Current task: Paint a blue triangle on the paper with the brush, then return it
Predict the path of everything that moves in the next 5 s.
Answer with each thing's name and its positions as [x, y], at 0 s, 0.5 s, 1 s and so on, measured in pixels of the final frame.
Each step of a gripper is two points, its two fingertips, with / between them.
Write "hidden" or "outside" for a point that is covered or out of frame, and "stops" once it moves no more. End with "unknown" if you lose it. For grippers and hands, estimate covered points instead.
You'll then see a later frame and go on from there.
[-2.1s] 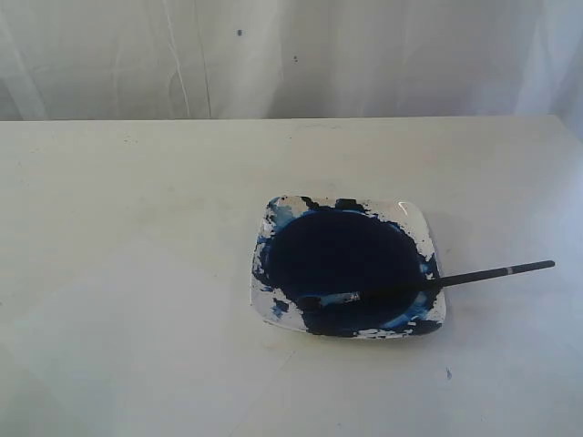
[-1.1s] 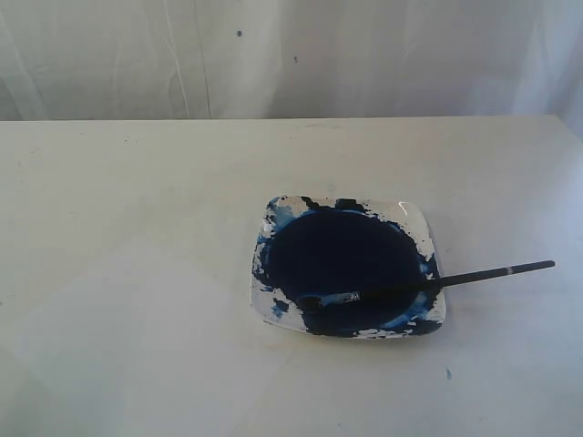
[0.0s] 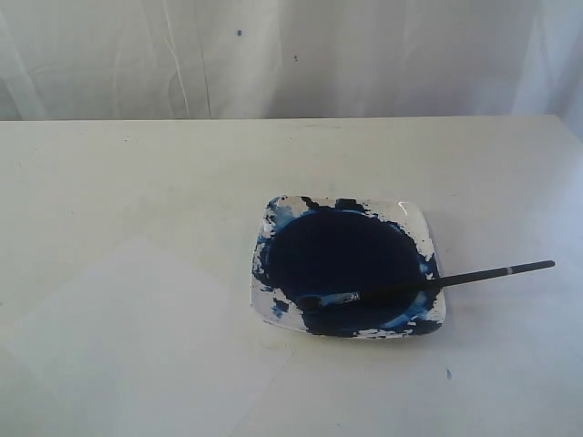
robot's left gripper: outside outside outside outside [60, 90]/[63, 90] [131, 124]/[132, 124] [127, 192]/[129, 191] [115, 194]/[117, 193] [123, 211]/[125, 210] [125, 216]/[127, 215] [128, 220]/[130, 219]

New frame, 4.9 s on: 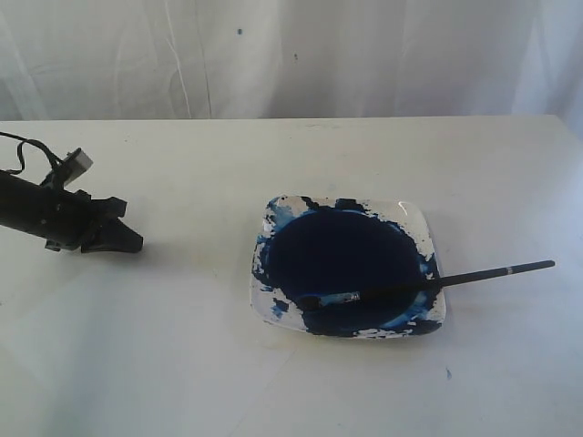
robot's right gripper: outside outside outside outside outside outside [557, 302]/[557, 302] [535, 245]/[563, 309] [505, 243]/[525, 306] [485, 236]/[501, 290] [480, 234]/[490, 271]

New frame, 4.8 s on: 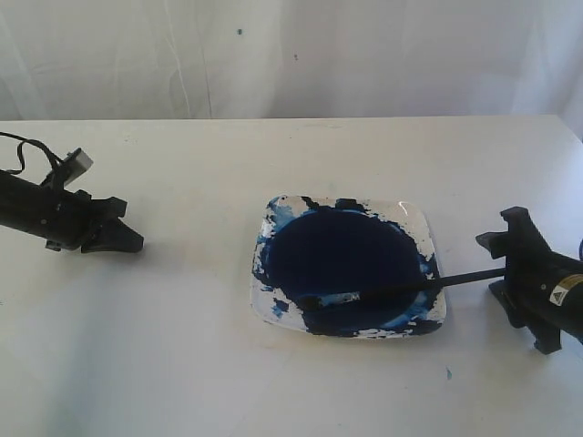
black-handled paintbrush: [425, 283] [423, 275] [422, 270] [422, 268] [422, 268] [416, 258] [408, 249] [401, 221] [363, 204] [347, 206] [345, 218]
robot's right gripper: [481, 234]/[494, 278] [481, 238]/[486, 260] [483, 249]/[484, 254] [478, 232]/[486, 262] [474, 218]/[485, 255] [472, 232]/[474, 240] [470, 222]/[472, 230] [481, 154]/[483, 160] [421, 134]/[423, 140] [404, 131]/[406, 137] [395, 146]/[398, 151]

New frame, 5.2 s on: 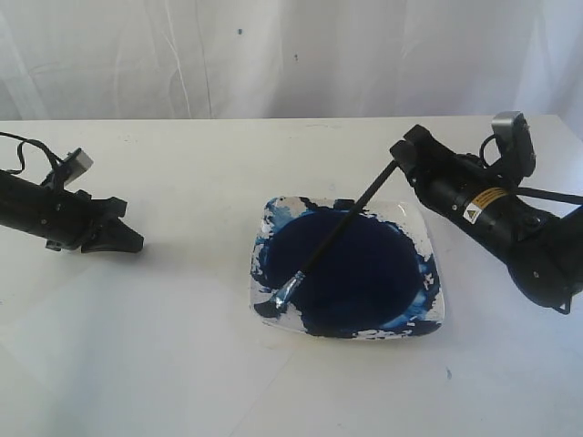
black-handled paintbrush: [344, 223] [348, 210] [374, 173] [429, 148] [478, 130] [497, 143] [498, 146] [493, 130] [481, 104] [431, 85] [348, 91]
robot's right gripper: [393, 146]/[396, 152] [403, 128]/[406, 133] [442, 111]/[444, 117] [511, 91]/[513, 98] [575, 48]/[579, 55] [578, 60]/outside [573, 64]/[579, 70] [556, 51]/[563, 57] [545, 24]/[550, 30] outside outside

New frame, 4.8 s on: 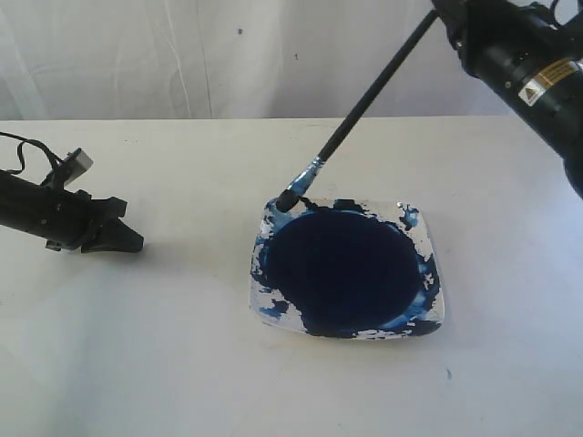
black-handled paintbrush: [376, 88] [306, 94] [254, 127] [203, 151] [156, 178] [130, 210] [126, 228] [148, 218] [176, 201] [192, 187] [189, 178]
robot's right gripper: outside outside [307, 14]/[312, 20] [278, 28]/[283, 35] [186, 74]/[192, 78] [164, 105]/[170, 109] [158, 129]/[164, 133] [164, 129]/[170, 131] [204, 112]/[210, 115] [232, 102]/[238, 105] [239, 95]/[245, 99]

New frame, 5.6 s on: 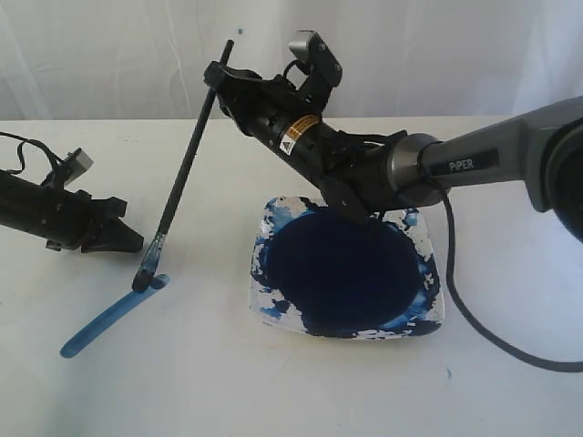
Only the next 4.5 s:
black-handled paintbrush: [185, 167] [152, 186] [150, 230] [150, 243] [151, 251] [155, 256] [163, 236] [170, 225] [176, 216] [179, 209]
robot's right gripper: [207, 66]/[212, 69] [159, 64]/[165, 68] [137, 110]/[143, 113] [135, 127]/[142, 130] [146, 134]/[152, 137] [154, 148]/[160, 150] [157, 130]/[164, 133] [166, 121]/[172, 124] [170, 120]/[176, 122] [164, 108]/[170, 110]

